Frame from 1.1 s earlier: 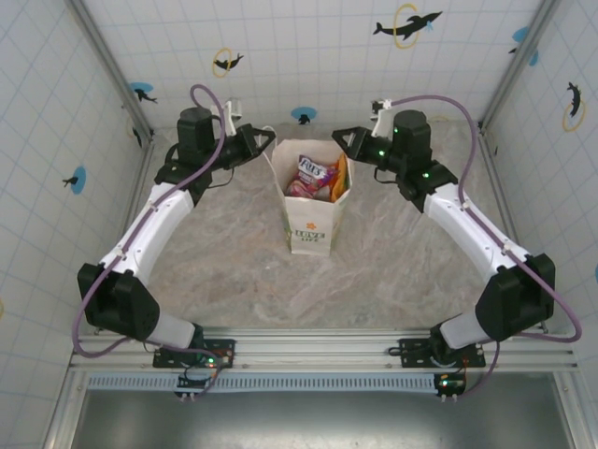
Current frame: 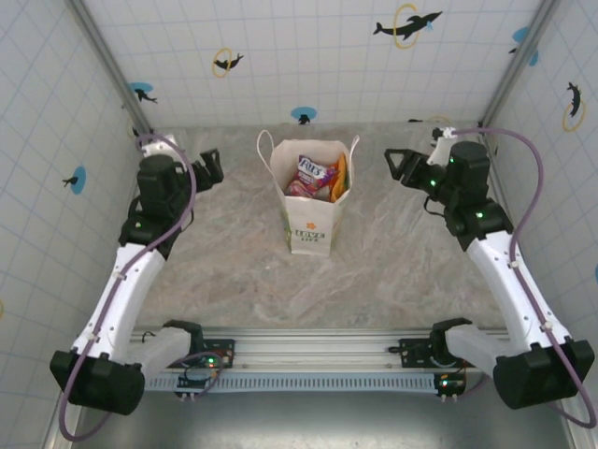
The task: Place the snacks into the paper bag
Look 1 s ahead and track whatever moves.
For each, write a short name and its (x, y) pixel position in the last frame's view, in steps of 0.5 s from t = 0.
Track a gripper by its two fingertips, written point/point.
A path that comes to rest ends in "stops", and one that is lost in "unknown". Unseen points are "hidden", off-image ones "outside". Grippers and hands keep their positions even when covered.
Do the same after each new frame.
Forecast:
robot's left gripper: (184, 162)/(216, 152) (169, 228)/(201, 218) (172, 244)/(204, 235)
robot's right gripper: (387, 152)/(405, 157) (416, 213)/(447, 222) (418, 232)/(450, 238)

